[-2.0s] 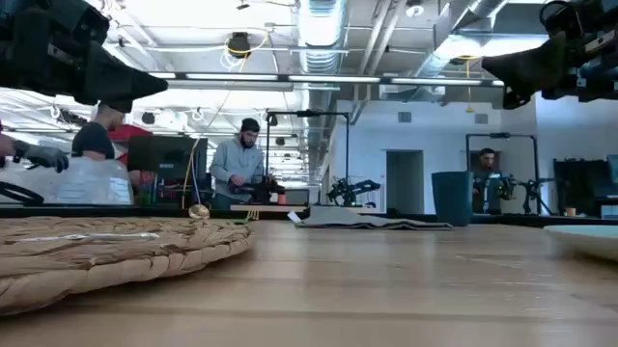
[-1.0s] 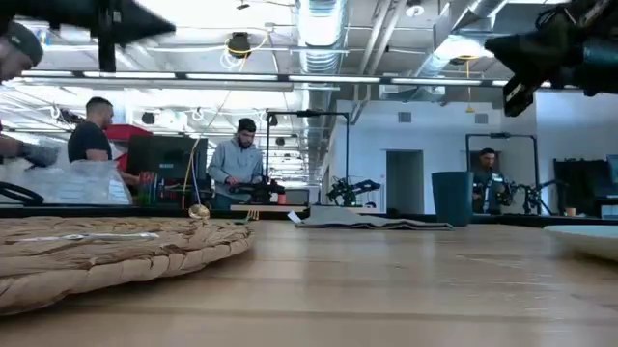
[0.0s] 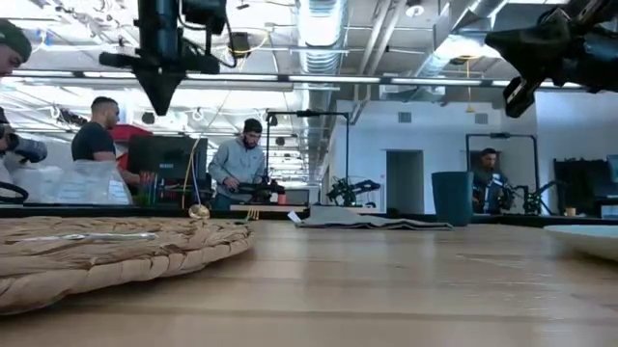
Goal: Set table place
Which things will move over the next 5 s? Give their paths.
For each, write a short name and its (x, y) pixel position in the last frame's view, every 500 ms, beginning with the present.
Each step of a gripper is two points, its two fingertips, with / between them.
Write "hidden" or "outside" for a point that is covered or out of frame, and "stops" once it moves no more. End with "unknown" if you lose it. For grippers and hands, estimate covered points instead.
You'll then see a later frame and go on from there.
gold knife: hidden hidden hidden hidden hidden hidden hidden hidden (132, 193) (104, 169) (84, 177)
left gripper: (159, 115)/(162, 115) (168, 156)/(171, 156) (147, 175)/(175, 173) (130, 182)/(172, 181) (128, 199)/(177, 197) (126, 211)/(176, 209) (139, 217)/(164, 216) (144, 215)/(151, 215) (116, 190)/(125, 190) (81, 163)/(92, 163) (44, 169)/(50, 169)
right gripper: (485, 40)/(485, 38) (484, 49)/(484, 46) (484, 50)/(484, 47) (484, 50)/(484, 47) (485, 49)/(485, 47) (486, 49)/(486, 46) (487, 48)/(487, 45) (487, 46)/(487, 43) (489, 45)/(489, 42) (490, 46)/(490, 43) (497, 45)/(497, 42)

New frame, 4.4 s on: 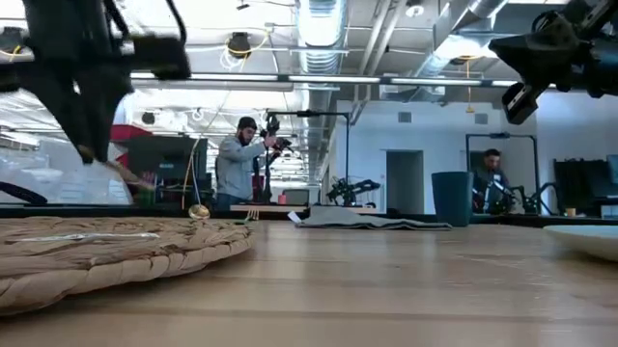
gold knife: (108, 167) (88, 176) (68, 184) (54, 195) (56, 216) (60, 227) stops
left gripper: (88, 162)/(100, 162) (51, 168)/(59, 168) (15, 174)/(17, 174) (0, 185)/(0, 185) (0, 202)/(0, 198) (68, 189)/(70, 184) (182, 155)/(186, 153) (218, 153)/(227, 153) (202, 173)/(217, 173) (186, 193)/(208, 193) (192, 216)/(211, 215)
right gripper: (489, 46)/(489, 43) (495, 45)/(496, 43) (502, 45)/(503, 42) (506, 44)/(507, 41) (507, 44)/(508, 41) (507, 44)/(508, 41) (507, 44)/(508, 41) (508, 42)/(509, 39) (511, 40)/(512, 38) stops

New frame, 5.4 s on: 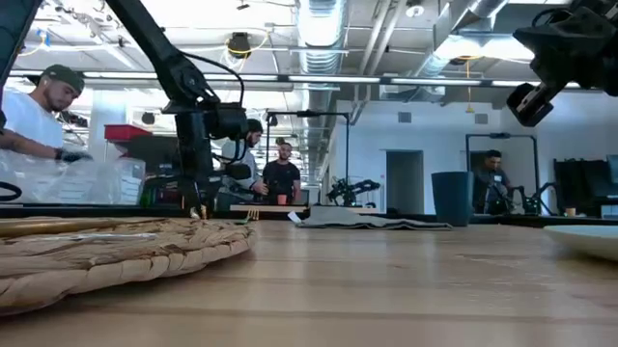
gold spoon with green handle: (199, 214) (210, 202) (178, 187) (147, 172) (116, 157) (115, 178) (114, 197) (116, 210) (118, 224) stops
left gripper: (198, 218)/(207, 217) (207, 204)/(213, 203) (193, 197)/(202, 195) (180, 190)/(192, 187) (166, 182)/(181, 179) (151, 196)/(166, 194) (151, 200)/(168, 199) (218, 166)/(233, 162) (285, 132)/(298, 125) (317, 153)/(324, 148) (323, 202)/(341, 192)
right gripper: (513, 36)/(514, 33) (513, 36)/(514, 33) (512, 37)/(513, 34) (511, 38)/(512, 35) (511, 39)/(512, 36) (511, 41)/(512, 38) (511, 43)/(512, 40) (511, 43)/(512, 40) (511, 42)/(512, 40) (502, 49)/(503, 46) (505, 41)/(515, 26)

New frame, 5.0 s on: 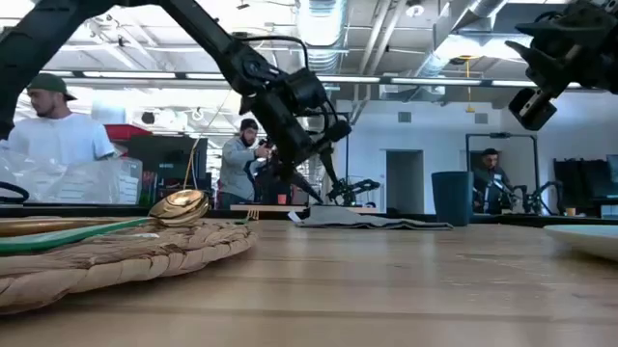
grey cloth napkin: (365, 220) (365, 220) (365, 220) (363, 220) (354, 217) (349, 204) (355, 197) (374, 204) (393, 202) (411, 200) (428, 209)
left gripper: (323, 202)/(341, 192) (299, 216)/(317, 206) (296, 218)/(322, 214) (305, 220)/(317, 219) (303, 205)/(311, 205) (316, 175)/(324, 179) (345, 160)/(355, 167) (373, 170)/(384, 175) (392, 170)/(402, 172) (410, 170)/(420, 168) (415, 175)/(426, 170)
right gripper: (505, 41)/(515, 26) (503, 41)/(518, 20) (504, 40)/(519, 17) (503, 40)/(519, 16) (504, 44)/(518, 22) (505, 46)/(518, 24) (507, 48)/(520, 25) (513, 50)/(524, 28) (523, 44)/(532, 29) (534, 38)/(540, 30) (538, 36)/(543, 31)

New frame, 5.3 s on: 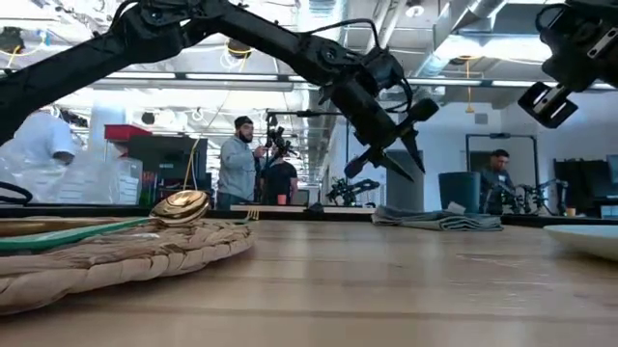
grey cloth napkin: (437, 219) (437, 219) (437, 220) (404, 220) (350, 219) stops
left gripper: (413, 181)/(424, 173) (417, 194)/(421, 192) (461, 214)/(464, 212) (385, 228)/(389, 228) (314, 174)/(318, 174) (344, 146)/(347, 145) (333, 181)/(342, 178) (327, 203)/(341, 196) (321, 212)/(335, 204) (324, 213)/(337, 205) (320, 214)/(332, 208)
right gripper: (539, 36)/(543, 31) (536, 47)/(539, 43) (533, 53)/(536, 49) (532, 48)/(535, 44) (532, 44)/(535, 40) (540, 22)/(543, 18) (537, 21)/(540, 17) (533, 22)/(537, 19) stops

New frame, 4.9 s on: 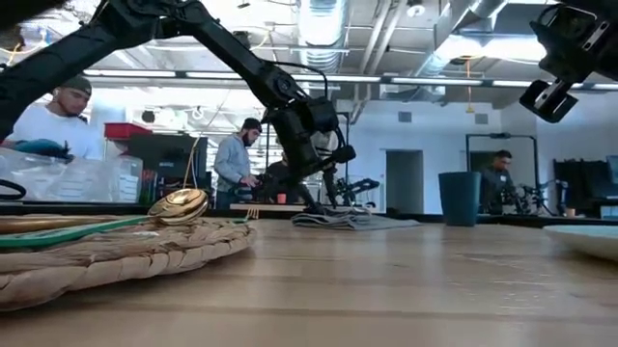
grey cloth napkin: (350, 219) (350, 219) (350, 219) (350, 219) (350, 219) (350, 219) (350, 219) (349, 219) (351, 219) (378, 214) (393, 214)
left gripper: (322, 214)/(335, 207) (316, 213)/(321, 212) (300, 188)/(304, 187) (328, 165)/(332, 164) (331, 179)/(337, 177) (324, 202)/(334, 198) (324, 213)/(337, 209) (323, 214)/(330, 212) (350, 205)/(356, 204) (411, 175)/(416, 173) (422, 177)/(426, 174)
right gripper: (529, 23)/(535, 20) (525, 23)/(530, 20) (525, 21)/(530, 18) (526, 12)/(531, 9) (528, 8)/(533, 5) (530, 6)/(535, 3) (532, 4)/(537, 1) (531, 5)/(536, 2) (530, 5)/(535, 2) (530, 5)/(535, 2) (543, 0)/(547, 0)

